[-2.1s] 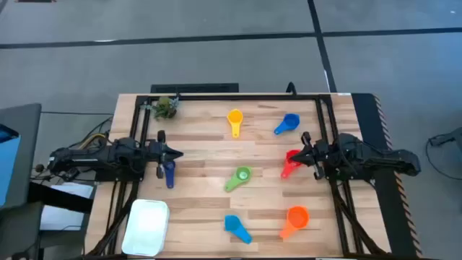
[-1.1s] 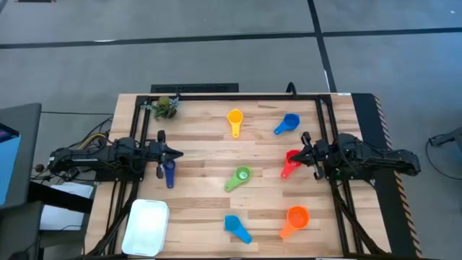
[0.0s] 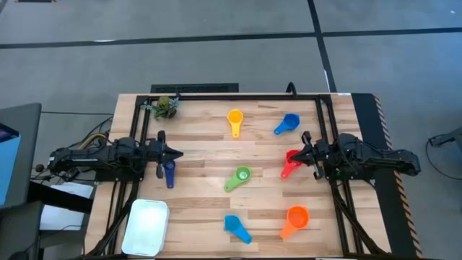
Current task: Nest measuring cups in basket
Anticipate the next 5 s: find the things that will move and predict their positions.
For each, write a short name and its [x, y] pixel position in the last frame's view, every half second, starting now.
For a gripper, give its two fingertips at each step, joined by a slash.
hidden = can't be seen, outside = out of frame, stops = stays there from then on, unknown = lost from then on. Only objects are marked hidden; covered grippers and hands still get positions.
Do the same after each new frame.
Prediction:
robot's left gripper: [183, 154]/[183, 154] [182, 144]/[182, 144] [178, 134]/[178, 134] [172, 128]/[172, 128] [174, 134]/[174, 134] [176, 131]/[179, 135] [176, 132]/[179, 135] [178, 128]/[182, 132] [188, 137]/[190, 141] [200, 141]/[202, 146] [221, 143]/[223, 149]
robot's right gripper: [290, 158]/[290, 156] [289, 142]/[289, 141] [293, 123]/[294, 121] [288, 127]/[292, 124] [294, 123]/[298, 122] [286, 133]/[290, 129] [278, 122]/[285, 116] [285, 125]/[292, 121] [297, 148]/[302, 146] [299, 155]/[307, 152] [300, 158]/[302, 157]

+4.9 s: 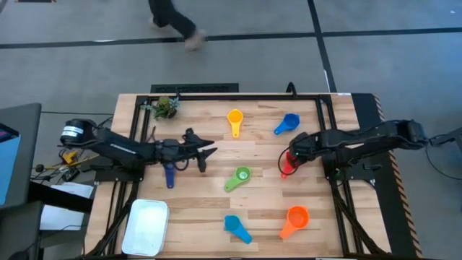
red measuring cup: [291, 162] [292, 179] [305, 212] [303, 214] [285, 219] [281, 209] [276, 200] [280, 204] [285, 211] stops
orange measuring cup: [295, 220] [295, 220] [295, 221] [280, 216] [276, 214] [276, 214] [275, 214] [275, 214] [276, 213] [280, 212] [281, 212]
robot's left gripper: [216, 142]/[219, 148] [236, 156]/[238, 162] [235, 162]/[237, 168] [233, 157]/[236, 163] [233, 157]/[236, 164] [234, 161]/[236, 167] [231, 163]/[233, 170] [227, 160]/[230, 167] [226, 166]/[229, 172] stops
robot's right gripper: [299, 157]/[303, 155] [299, 170]/[299, 170] [313, 202]/[313, 202] [310, 206]/[311, 205] [291, 209]/[292, 209] [284, 194]/[284, 193] [272, 198]/[271, 198] [274, 202]/[273, 202] [277, 223]/[277, 224] [281, 220]/[280, 221] [282, 221]/[280, 223]

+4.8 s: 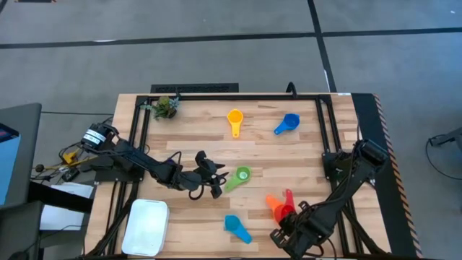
robot's left gripper: [226, 166]/[229, 172] [226, 166]/[229, 172] [226, 166]/[229, 172] [226, 164]/[228, 170] [234, 139]/[236, 146] [234, 136]/[236, 142] [234, 136]/[236, 142] [234, 136]/[236, 142] [234, 136]/[236, 142] [234, 139]/[237, 145] [233, 145]/[235, 152]
robot's right gripper: [282, 222]/[281, 223] [284, 218]/[278, 221] [274, 197]/[270, 186] [295, 193]/[298, 188] [291, 206]/[297, 204] [290, 213]/[298, 209] [291, 211]/[295, 208] [293, 208]/[293, 207] [291, 203]/[292, 201] [284, 196]/[287, 188] [280, 191]/[284, 186]

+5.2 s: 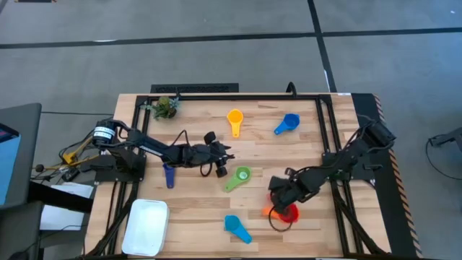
red measuring cup: [285, 209] [284, 210] [282, 211] [282, 212] [282, 212] [281, 211] [276, 209] [273, 202] [272, 196] stops
orange measuring cup: [284, 213] [283, 214] [282, 214] [282, 214] [282, 214] [281, 214] [277, 211] [272, 204] [271, 197] stops
robot's left gripper: [232, 148]/[234, 155] [239, 159]/[241, 166] [260, 180]/[260, 187] [264, 195]/[263, 202] [265, 194]/[264, 202] [268, 194]/[267, 201] [268, 210]/[266, 217] [268, 209]/[266, 217] [265, 206]/[264, 214] [262, 206]/[261, 214] [267, 210]/[266, 217]
robot's right gripper: [276, 197]/[278, 192] [278, 203]/[279, 198] [296, 224]/[296, 221] [297, 233]/[297, 232] [292, 228]/[292, 227] [292, 226]/[292, 226] [287, 218]/[287, 217] [281, 213]/[281, 212] [282, 214]/[283, 213] [279, 209]/[279, 209] [273, 209]/[273, 208]

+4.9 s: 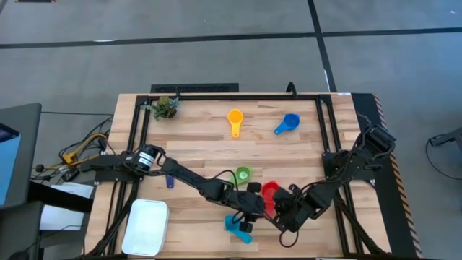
blue measuring cup: [288, 123] [288, 123] [288, 123] [288, 123] [288, 123] [288, 123] [288, 123] [288, 123] [288, 123] [286, 130] [281, 157]
robot's left gripper: [266, 209]/[265, 217] [261, 205]/[260, 212] [257, 200]/[256, 207] [261, 202]/[261, 210] [257, 189]/[257, 197] [245, 177]/[246, 184] [227, 157]/[230, 163] [226, 157]/[229, 164] stops
robot's right gripper: [273, 209]/[274, 208] [275, 211]/[275, 210] [273, 210]/[273, 209] [273, 208]/[273, 208] [281, 185]/[282, 183] [279, 162]/[283, 157] [287, 135]/[293, 132] [293, 119]/[301, 118] [293, 122]/[300, 121] [292, 120]/[293, 120] [284, 148]/[285, 147]

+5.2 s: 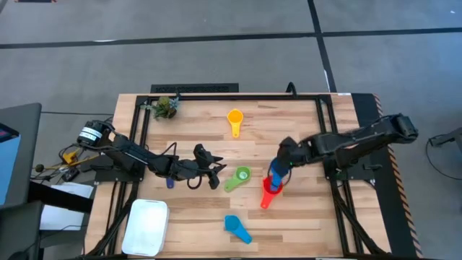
blue measuring cup: [278, 172] [273, 186] stops
robot's left gripper: [224, 159]/[227, 165] [224, 158]/[227, 164] [224, 158]/[227, 164] [224, 158]/[227, 164] [226, 149]/[229, 154] [221, 127]/[225, 131] [216, 111]/[220, 114] [213, 120]/[217, 123] stops
robot's right gripper: [282, 162]/[282, 161] [277, 177]/[278, 176] [277, 178]/[278, 177] [276, 179]/[281, 176] [273, 174]/[279, 169] [260, 142]/[265, 139] [243, 119]/[247, 117] [236, 117]/[243, 113] [239, 115]/[244, 113] [238, 116]/[243, 114] [243, 117]/[244, 116]

